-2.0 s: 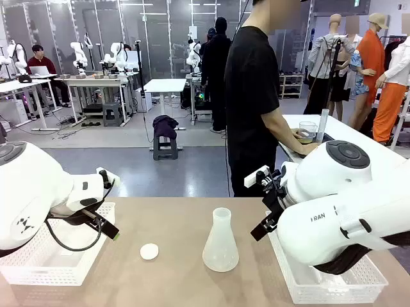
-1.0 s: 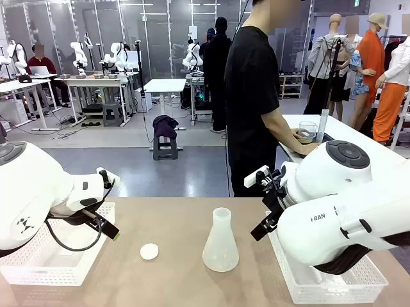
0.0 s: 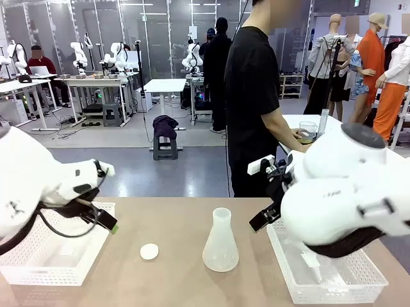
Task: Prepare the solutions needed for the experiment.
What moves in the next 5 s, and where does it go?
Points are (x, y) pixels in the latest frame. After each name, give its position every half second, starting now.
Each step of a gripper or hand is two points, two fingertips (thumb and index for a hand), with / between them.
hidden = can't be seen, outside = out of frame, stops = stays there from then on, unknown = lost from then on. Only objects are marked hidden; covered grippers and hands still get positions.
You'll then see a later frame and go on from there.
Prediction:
plastic graduated cylinder: (322, 129) (320, 128) (312, 124) (268, 126) (230, 134) (195, 143) (170, 152) (167, 156) (171, 157) (173, 162) (176, 166)
clear plastic beaker with handle: (307, 132) (306, 132) (304, 131) (289, 127) (269, 133) (247, 142) (233, 148) (231, 152) (230, 159) (229, 164) (229, 170)
hand on the left: (318, 143)/(324, 148) (316, 140)/(322, 145) (313, 133)/(316, 137) (269, 134)/(272, 138) (234, 143)/(234, 148) (201, 153)/(199, 160) (178, 162)/(174, 169) (174, 167)/(169, 173) (178, 168)/(174, 174) (181, 173)/(176, 179) (185, 177)/(178, 183)
hand on the right: (301, 137)/(309, 132) (300, 135)/(309, 132) (298, 130)/(307, 129) (280, 126)/(296, 129) (259, 131)/(279, 136) (238, 139)/(259, 144) (223, 144)/(247, 150) (220, 148)/(246, 154) (219, 153)/(245, 161) (219, 159)/(245, 167) (219, 165)/(245, 173)
robot's left gripper: (116, 233)/(94, 222) (102, 205)/(80, 209) (84, 166)/(79, 193) (83, 157)/(88, 190) (86, 159)/(89, 192) stops
robot's right gripper: (277, 216)/(254, 229) (290, 204)/(265, 203) (287, 197)/(268, 180) (285, 200)/(268, 181) (304, 192)/(281, 185) (321, 171)/(305, 188) (317, 169)/(313, 189) (317, 166)/(313, 186) (307, 175)/(311, 196) (306, 192)/(315, 210) (307, 211)/(315, 227)

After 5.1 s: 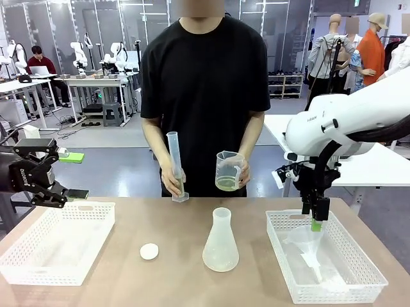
clear plastic funnel: (307, 247) (307, 247) (307, 246) (307, 243) (306, 234) (309, 207) (315, 172) (318, 158) (319, 154) (282, 142) (260, 145)
robot's right gripper: (306, 215)/(315, 230) (307, 227)/(316, 241) (309, 234)/(314, 242) (311, 239)/(312, 241) (312, 237)/(313, 238) (310, 209)/(311, 210) (319, 168)/(320, 169) (323, 158)/(323, 160) (323, 158)/(323, 159) (290, 149)/(290, 151) (243, 143)/(244, 146)

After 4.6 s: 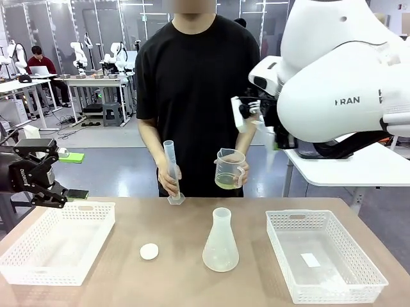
clear plastic funnel: (272, 139) (257, 147) (242, 155) (227, 164) (227, 177) (224, 190) (221, 200) (221, 206) stops
hand on the right: (216, 162)/(245, 171) (218, 163)/(247, 174) (220, 164)/(249, 176) (222, 166)/(250, 179) outside outside outside outside outside outside outside
robot's right gripper: (279, 145)/(279, 148) (238, 146)/(239, 148) (233, 154)/(235, 156) (233, 164)/(234, 167) (232, 181)/(233, 184) (229, 190)/(230, 192) (226, 200)/(227, 202) (225, 201)/(229, 210) stops

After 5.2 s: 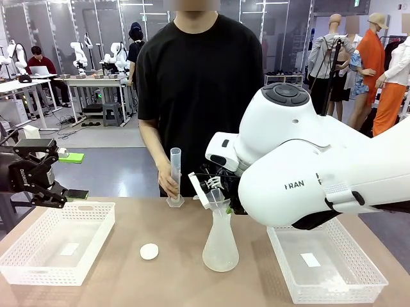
plastic graduated cylinder: (176, 177) (176, 178) (173, 178) (168, 173) (176, 175) (176, 174) (175, 172) (174, 169) (174, 166) (176, 163) (178, 167)
clear plastic beaker with handle: hidden hidden (243, 171) (258, 169) (262, 175) (260, 175) (258, 175) (256, 173) (251, 171) (248, 171) (254, 171)
hand on the left: (181, 174)/(177, 185) (181, 174)/(178, 186) (179, 175)/(174, 184) (169, 166)/(170, 182) (179, 168)/(176, 185) (179, 167)/(174, 184) (179, 165)/(172, 181) (179, 162)/(171, 178) (181, 160)/(171, 176) (183, 158)/(172, 174) (183, 161)/(176, 177)
hand on the right: outside outside outside (241, 165)/(275, 171) (244, 180)/(272, 159) (246, 177)/(261, 159) (247, 173)/(253, 158) (246, 170)/(247, 156) (245, 171)/(236, 156) (244, 171)/(231, 156) (244, 169)/(254, 156)
robot's right gripper: (225, 202)/(229, 210) (224, 187)/(228, 196) (236, 175)/(240, 184) (306, 188)/(309, 198) (340, 196)/(340, 206) (335, 204)/(335, 213) (324, 234)/(319, 236) (296, 181)/(293, 175) (292, 203)/(286, 189) (293, 207)/(287, 195) (292, 206)/(286, 194)

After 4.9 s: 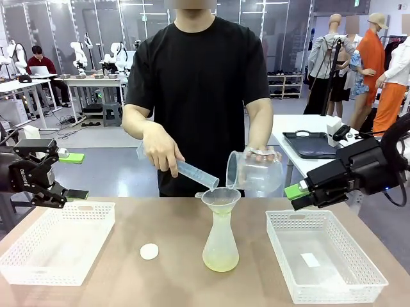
plastic graduated cylinder: (179, 167) (177, 169) (170, 173) (170, 175) (172, 177) (183, 174) (219, 165) (271, 192) (286, 208) stops
clear plastic beaker with handle: (254, 171) (254, 169) (235, 171) (241, 169) (246, 166) (253, 164) (283, 167) (313, 208) (318, 224) stops
hand on the left: (184, 160)/(176, 177) (177, 163)/(179, 178) (177, 173)/(170, 179) (176, 174)/(171, 180) (176, 175)/(172, 181) (186, 172)/(185, 178) (220, 162)/(225, 172) (275, 192)/(276, 202) (278, 203)/(281, 215) (208, 198)/(207, 204) (191, 196)/(189, 200)
hand on the right: (247, 171)/(249, 154) (235, 163)/(271, 163) (222, 164)/(250, 170) (227, 161)/(256, 168) (231, 158)/(260, 165) (238, 156)/(268, 160) (266, 161)/(297, 155) (295, 198)/(330, 193) (304, 195)/(339, 199) (251, 187)/(262, 192) (235, 184)/(241, 190)
robot's right gripper: (292, 206)/(286, 194) (292, 206)/(286, 194) (292, 206)/(286, 194) (292, 206)/(286, 194) (292, 206)/(286, 194) (292, 206)/(286, 194) (292, 206)/(286, 194) (292, 202)/(287, 193) (277, 185)/(278, 194) (261, 171)/(267, 188) (261, 171)/(266, 188)

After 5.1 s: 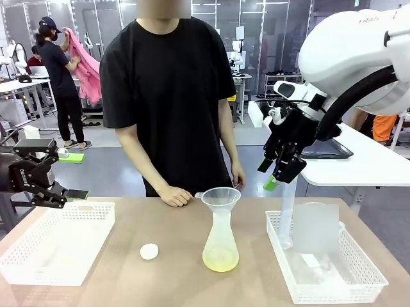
hand on the right: (235, 184)/(240, 190) (232, 185)/(238, 190) (241, 193)/(247, 196) stops
robot's right gripper: (261, 171)/(266, 188) (244, 171)/(259, 188) (237, 179)/(260, 191) (243, 183)/(268, 191) (242, 182)/(266, 191) (242, 189)/(262, 201) (242, 185)/(258, 198) (249, 173)/(246, 184) (247, 173)/(244, 183) (236, 177)/(229, 185) (231, 183)/(224, 189)

